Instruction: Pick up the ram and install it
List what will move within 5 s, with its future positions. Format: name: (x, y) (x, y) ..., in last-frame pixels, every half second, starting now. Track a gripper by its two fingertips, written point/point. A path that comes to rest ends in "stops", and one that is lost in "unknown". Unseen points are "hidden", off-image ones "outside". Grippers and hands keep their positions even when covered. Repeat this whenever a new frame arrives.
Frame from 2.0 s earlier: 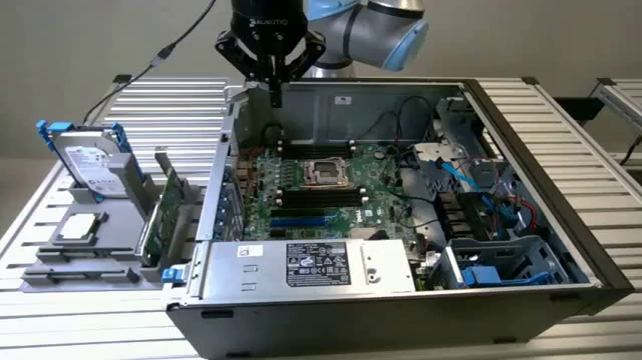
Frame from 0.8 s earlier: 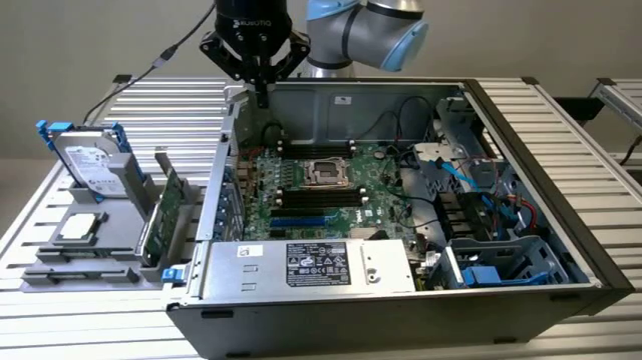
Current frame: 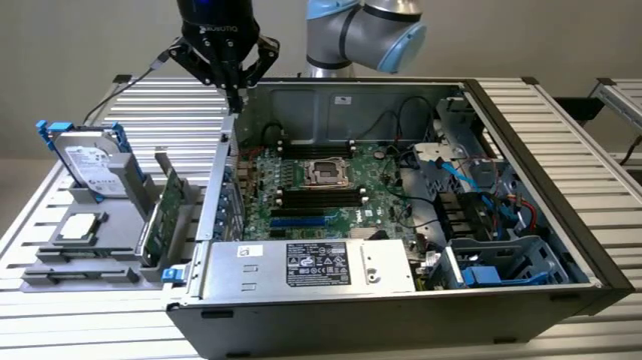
gripper: (238, 108)/(237, 108) (221, 111)/(220, 111) (205, 115)/(204, 115) (187, 119)/(187, 119) (169, 124)/(169, 124) (151, 130)/(151, 130) (133, 136)/(132, 136) (114, 142)/(114, 142) (96, 147)/(96, 147) (81, 154)/(81, 154) (69, 164)/(69, 164)

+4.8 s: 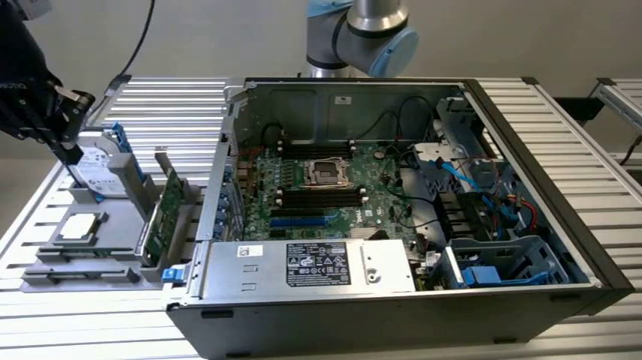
gripper: (74, 160)/(74, 160) (62, 169)/(61, 169) (59, 170)/(58, 170) stops

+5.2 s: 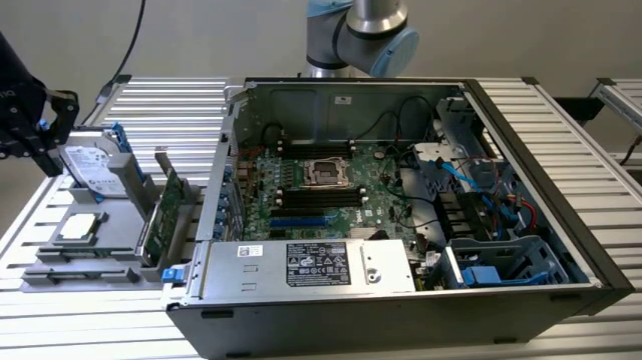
gripper: (55, 172)/(54, 172) (51, 169)/(51, 169) (49, 168)/(49, 168) (48, 169)/(47, 169) (47, 170)/(46, 170) (47, 172)/(46, 172) (46, 174)/(46, 174) (46, 175)/(45, 176) stops

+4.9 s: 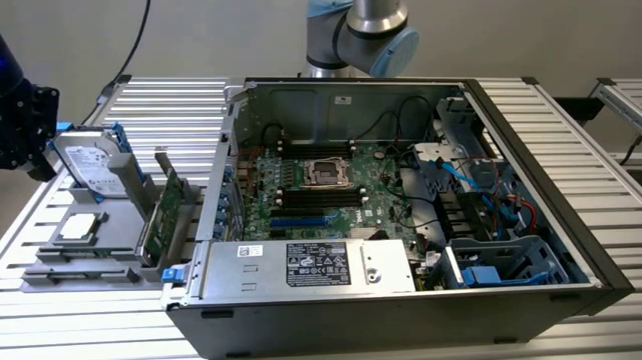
gripper: (43, 178)/(43, 178) (46, 175)/(39, 183) (45, 177)/(39, 185) (46, 175)/(36, 188) (45, 180)/(36, 193) (47, 187)/(38, 200) (50, 194)/(41, 208) (52, 201)/(44, 214) (54, 208)/(47, 222) (56, 216)/(49, 230) (58, 225)/(51, 239)

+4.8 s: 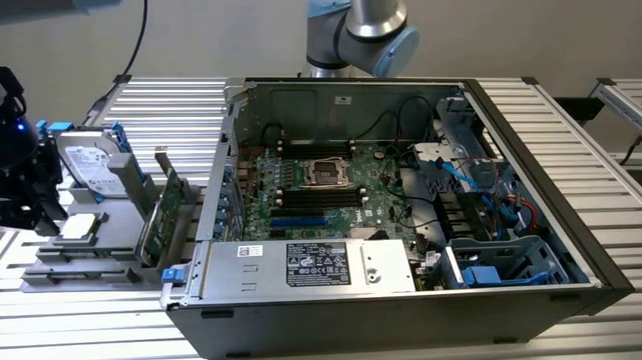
gripper: (57, 221)/(50, 235) (59, 230)/(52, 244) (65, 237)/(58, 251) (70, 243)/(64, 257) (72, 251)/(65, 266) (73, 259)/(67, 274) (76, 264)/(70, 278) (80, 266)/(74, 281) (83, 266)/(78, 280) stops

